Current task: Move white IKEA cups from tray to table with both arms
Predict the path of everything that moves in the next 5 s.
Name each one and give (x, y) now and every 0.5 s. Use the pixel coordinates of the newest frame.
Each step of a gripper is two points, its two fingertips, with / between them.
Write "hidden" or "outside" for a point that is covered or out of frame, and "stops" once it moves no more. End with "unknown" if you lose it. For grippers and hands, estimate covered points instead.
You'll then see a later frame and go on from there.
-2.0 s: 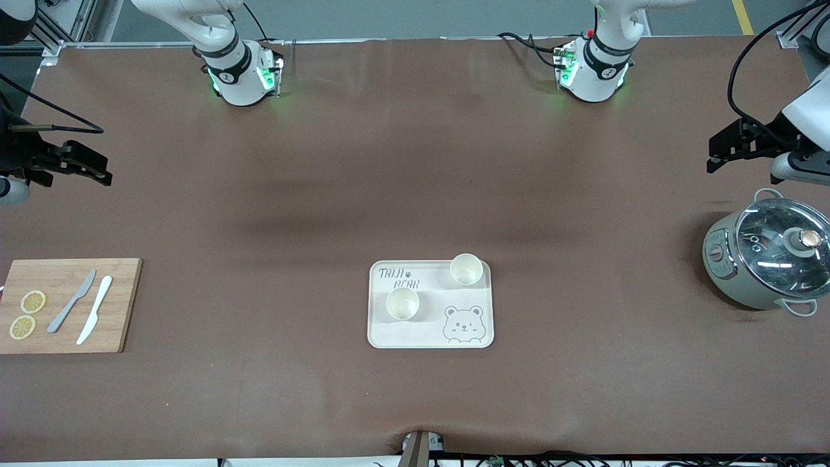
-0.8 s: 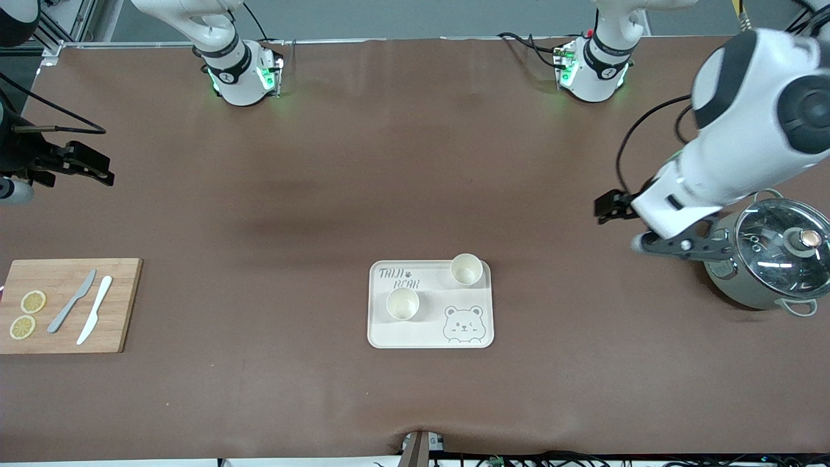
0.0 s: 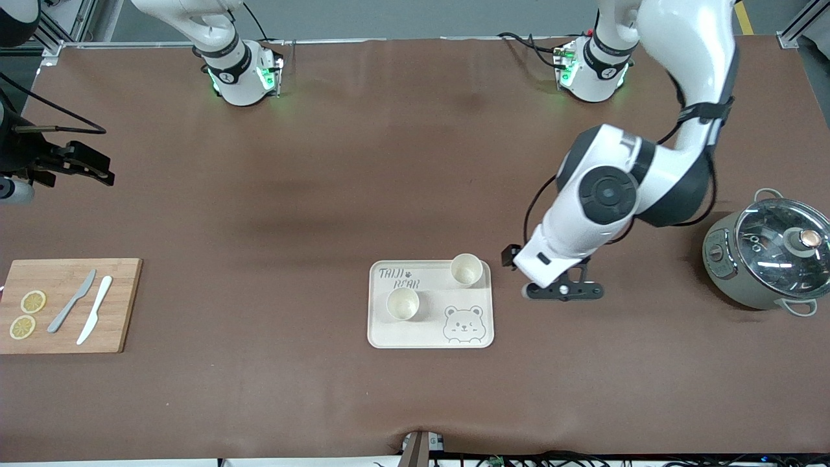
robot's left gripper: (512, 266)/(555, 267) (487, 276)/(527, 275) (473, 278)/(511, 276) (461, 278)/(497, 275) (463, 267)/(499, 264) (463, 263)/(499, 261) (465, 266)/(501, 264) (467, 267)/(502, 266) (467, 270)/(496, 267) (478, 271)/(481, 270) (486, 273)/(488, 273)
robot's right gripper: (57, 182)/(111, 180) (57, 182)/(111, 180) (58, 182)/(112, 180) (58, 182)/(112, 180) (58, 182)/(112, 180) (59, 182)/(113, 180) (64, 183)/(118, 181) (152, 191)/(201, 195) (268, 228)/(310, 237) (339, 259)/(376, 269) (357, 279)/(392, 288)

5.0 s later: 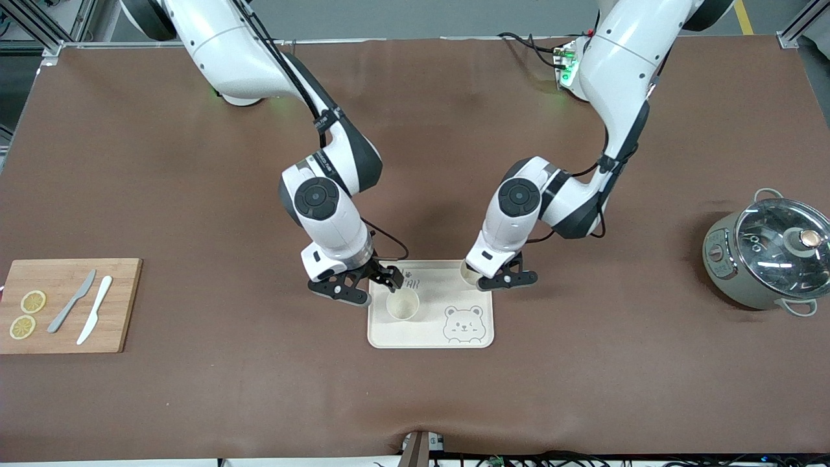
white cup: (475, 271) (517, 274) (579, 276) (605, 266) (601, 262) (598, 258) (594, 254) (591, 249) stops
white cup: (403, 304) (403, 304) (403, 304) (403, 303) (404, 303) (404, 302) (404, 301) (359, 285) (264, 263) (183, 253) (169, 264)
robot's left gripper: (486, 273)/(488, 273) (528, 275)/(529, 275) (592, 279)/(593, 279) (618, 268)/(619, 267) (593, 261)/(594, 261) (601, 259)/(602, 259) (605, 257)/(606, 257) (600, 251)/(601, 251) (599, 249)/(601, 249) (588, 248)/(613, 246) (592, 243)/(625, 241)
robot's right gripper: (357, 279)/(392, 288) (365, 290)/(399, 298) (370, 293)/(404, 299) (369, 294)/(403, 300) (382, 297)/(402, 301) (392, 301)/(394, 301) (394, 303)/(395, 303) (356, 287)/(357, 288) (244, 259)/(246, 259) (165, 257)/(166, 257) (156, 272)/(157, 271)

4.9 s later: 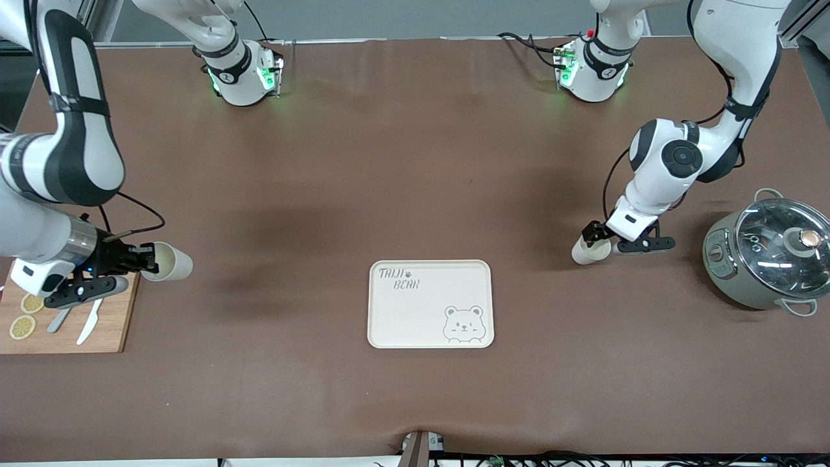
white cup: (167, 262) (181, 275) (192, 280) (201, 285) (206, 288) stops
robot's left gripper: (589, 245)/(623, 242) (608, 239)/(643, 235) (642, 237)/(682, 233) (682, 240)/(726, 235) (713, 232)/(761, 227) (688, 220)/(740, 219) (677, 200)/(731, 205) (681, 183)/(740, 193) (671, 182)/(727, 193) (666, 188)/(720, 199) (680, 193)/(735, 203)
robot's right gripper: (154, 268)/(155, 268) (168, 283)/(169, 283) (182, 287)/(183, 287) (191, 292)/(192, 292) (195, 294)/(196, 294) (181, 300)/(207, 291) (164, 304)/(199, 290) (98, 274)/(142, 262) (35, 208)/(89, 199) (32, 205)/(87, 201) (38, 215)/(94, 213)

